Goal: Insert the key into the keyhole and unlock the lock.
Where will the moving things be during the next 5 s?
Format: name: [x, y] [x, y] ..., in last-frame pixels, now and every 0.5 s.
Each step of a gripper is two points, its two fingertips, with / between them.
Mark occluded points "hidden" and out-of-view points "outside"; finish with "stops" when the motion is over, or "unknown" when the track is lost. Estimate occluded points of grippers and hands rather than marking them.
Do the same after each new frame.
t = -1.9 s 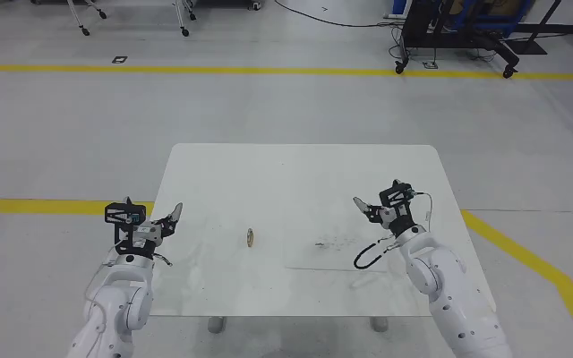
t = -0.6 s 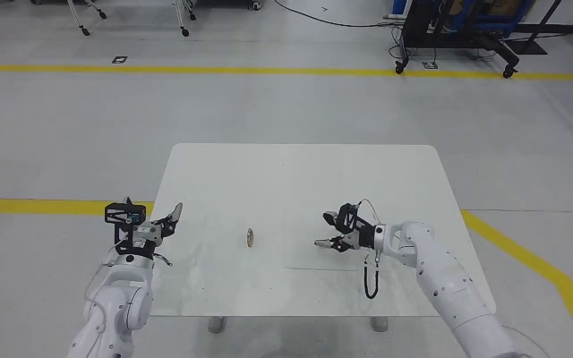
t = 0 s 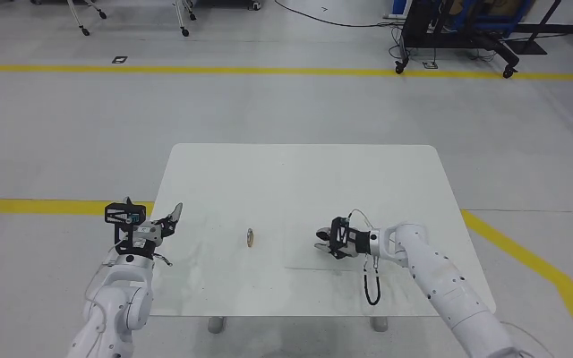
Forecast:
small metal key: [321, 244] [321, 243] [323, 234] [324, 229] [325, 226] [325, 226] [325, 226] [325, 226] [325, 226] [326, 222] [332, 216]
white paper sheet: [335, 240] [336, 242] [338, 234] [340, 228] [340, 226] [340, 226] [340, 226] [340, 228] stops
robot's left gripper: [129, 200]/[187, 206] [129, 200]/[187, 206] [129, 200]/[187, 206] [129, 200]/[187, 206] [175, 190]/[225, 212] [202, 183]/[247, 210] [274, 192]/[302, 233] [279, 200]/[305, 239] [278, 205]/[303, 244] [277, 204]/[302, 243] [274, 186]/[307, 222]
robot's right gripper: [315, 247]/[317, 234] [316, 242]/[317, 242] [319, 233]/[319, 233] [321, 225]/[321, 225] [321, 225]/[321, 225] [321, 225]/[321, 225] [321, 225]/[321, 225] [321, 225]/[321, 225] [321, 225]/[321, 225] [321, 224]/[321, 224] [335, 209]/[335, 208]

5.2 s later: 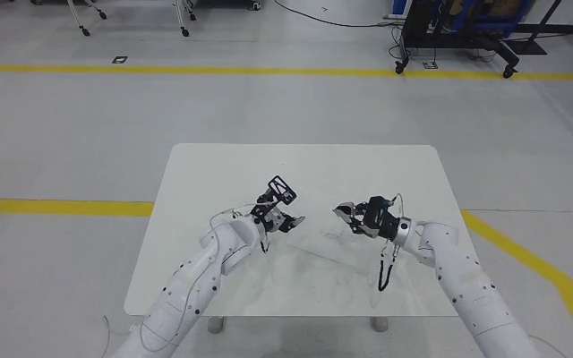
small metal key: [337, 213] [334, 201] [333, 188] [319, 185] [303, 190] [299, 191] [297, 191] [296, 189] [295, 188] [304, 217] [309, 232]
robot's left gripper: [274, 187]/[307, 223] [257, 178]/[276, 199] [256, 180]/[275, 192] [269, 182]/[281, 201] [288, 188]/[296, 201] [297, 194]/[301, 199] [299, 197]/[300, 197] [295, 192]/[296, 192] [296, 191]/[296, 191] [302, 221]/[302, 221] [310, 240]/[310, 240]
robot's right gripper: [335, 209]/[335, 208] [340, 188]/[341, 188] [339, 184]/[339, 183] [327, 173]/[327, 173] [308, 181]/[308, 181] [303, 184]/[303, 184] [302, 185]/[302, 185] [306, 191]/[305, 181] [312, 194]/[312, 177] [320, 237]/[325, 203] [313, 243]/[315, 218]

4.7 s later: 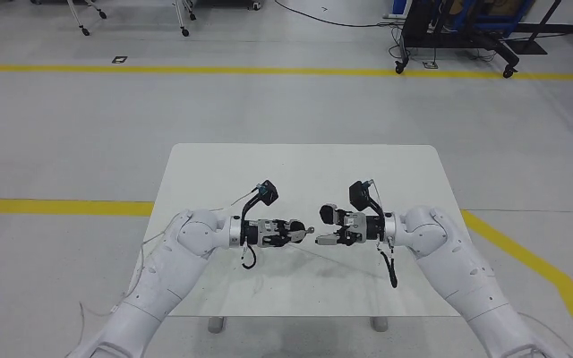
robot's left gripper: [307, 235]/[307, 235] [309, 239]/[309, 239] [309, 239]/[310, 240] [309, 237]/[309, 238] [292, 205]/[302, 231] [291, 199]/[305, 230] [228, 205]/[260, 242] [230, 221]/[262, 247] [248, 227]/[256, 233] [253, 234]/[254, 234] [253, 232]/[256, 236]
robot's right gripper: [318, 243]/[322, 211] [311, 239]/[313, 222] [310, 233]/[311, 232] [311, 233]/[311, 233] [315, 228]/[315, 228] stops

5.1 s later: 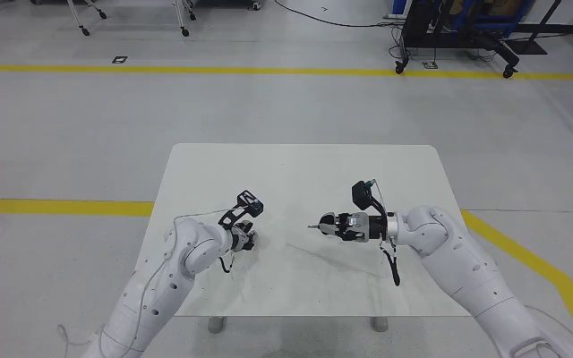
small metal key: [316, 226] [316, 226] [316, 226] [313, 224] [307, 213] [304, 202] [320, 188] [315, 190] [315, 187] [316, 183] [310, 185]
brass padlock: [252, 239] [253, 242] [269, 229] [276, 219] [280, 205] [283, 203] [284, 200] [287, 189] [291, 186] [299, 181] [297, 176]
robot's left gripper: [251, 231]/[259, 238] [252, 238]/[252, 238] [270, 220]/[270, 220] [275, 219]/[276, 219] [286, 189]/[286, 189] [288, 195]/[288, 195] [290, 193]/[290, 192] [292, 182]/[292, 182] [294, 177]/[294, 177] [302, 173]/[302, 173] [296, 165]/[296, 164]
robot's right gripper: [318, 226]/[318, 225] [318, 226]/[318, 225] [318, 226]/[318, 225] [318, 226]/[318, 225] [307, 209]/[307, 209] [307, 202]/[307, 201] [323, 188]/[323, 188] [318, 190]/[318, 190] [318, 186]/[318, 186] [319, 184]/[319, 184] [312, 188]/[312, 188]

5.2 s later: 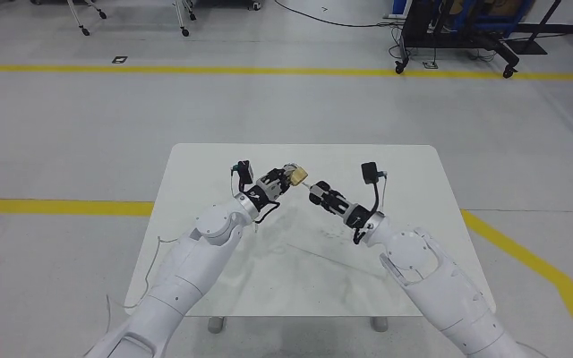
robot's right gripper: [311, 187]/[311, 187] [310, 186]/[310, 186] [309, 185]/[309, 185] [308, 182]/[308, 183] [306, 175]/[311, 185] [310, 174]/[311, 194] [308, 175]/[300, 192] [305, 175]/[300, 186] [301, 182]/[301, 182] [314, 179]/[314, 180] [312, 177]/[302, 189]

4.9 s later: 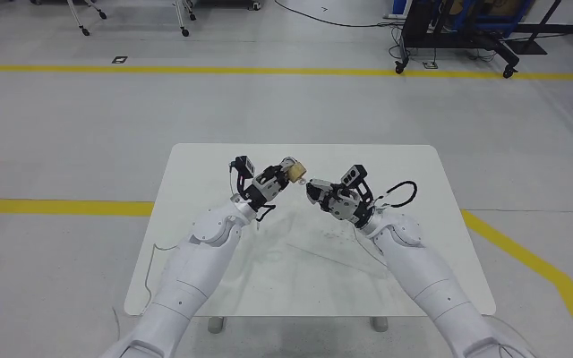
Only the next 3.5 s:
small metal key: [302, 179] [304, 180] [306, 181] [308, 180] [295, 189] [312, 225] [316, 231] [320, 237]
brass padlock: [295, 169] [296, 171] [298, 172] [300, 173] [293, 176] [315, 212] [317, 219] [319, 225]
robot's left gripper: [296, 159]/[296, 159] [298, 161]/[298, 161] [300, 162]/[300, 162] [302, 163]/[302, 162] [298, 161]/[298, 161] [324, 200]/[324, 200] [321, 220]/[322, 220] [299, 214]/[332, 210]
robot's right gripper: [311, 179]/[307, 184] [309, 175]/[301, 187] [305, 178]/[305, 179] [309, 177]/[309, 178] [323, 169]/[302, 193] [406, 152]/[372, 176] stops

